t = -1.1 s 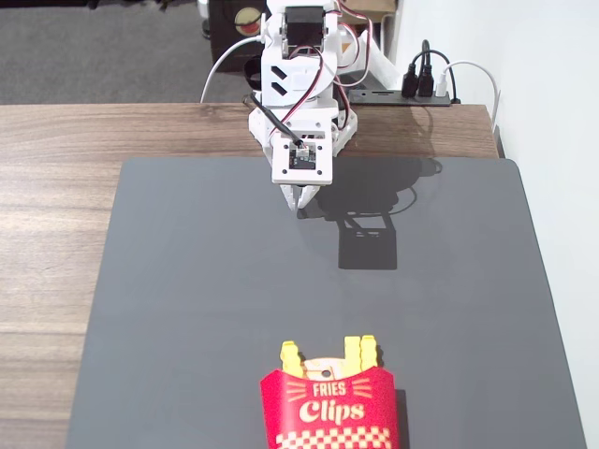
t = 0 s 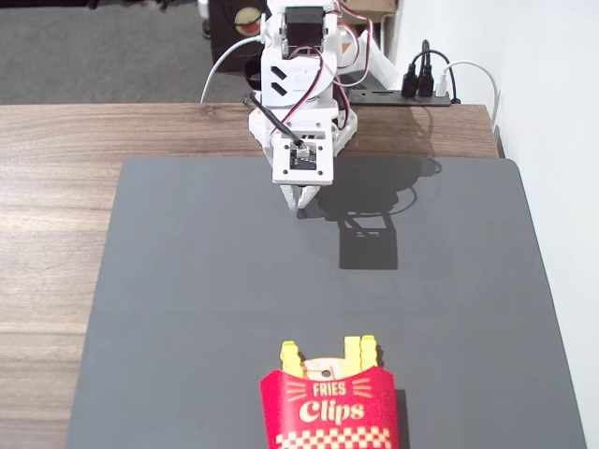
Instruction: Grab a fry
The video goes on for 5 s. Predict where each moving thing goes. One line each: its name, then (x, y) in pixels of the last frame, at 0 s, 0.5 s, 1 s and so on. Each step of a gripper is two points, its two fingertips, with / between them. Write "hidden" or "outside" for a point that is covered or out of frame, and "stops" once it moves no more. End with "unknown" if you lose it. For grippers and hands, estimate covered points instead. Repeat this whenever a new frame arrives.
yellow crinkle fry clip: (298, 387) (298, 387) (298, 387) (298, 387) (298, 387) (298, 387) (298, 387) (301, 387) (303, 387) (295, 363) (300, 294)
gripper: (295, 206)/(296, 206) (295, 198)/(296, 198) (283, 191)/(283, 191) (263, 243)/(300, 243) (263, 315)/(304, 315) (279, 352)/(320, 351) (279, 363)/(314, 362) (283, 367)/(298, 367) (284, 365)/(294, 365) (280, 320)/(289, 320) (286, 250)/(294, 250)

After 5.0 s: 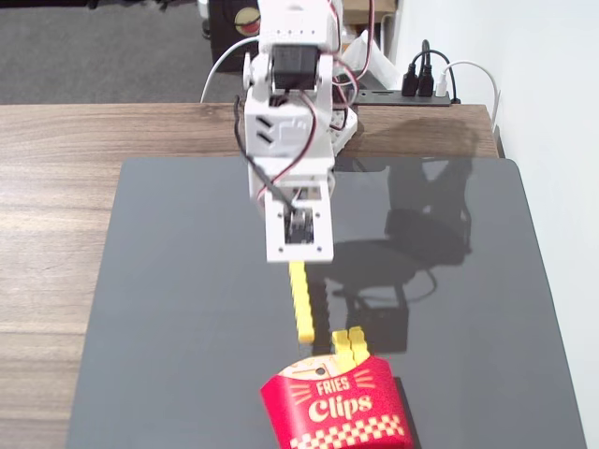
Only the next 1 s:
yellow crinkle fry clip: (300, 294) (287, 243) (272, 233)
gripper: (286, 250)/(294, 250) (277, 207)/(286, 207) (264, 197)/(272, 198)

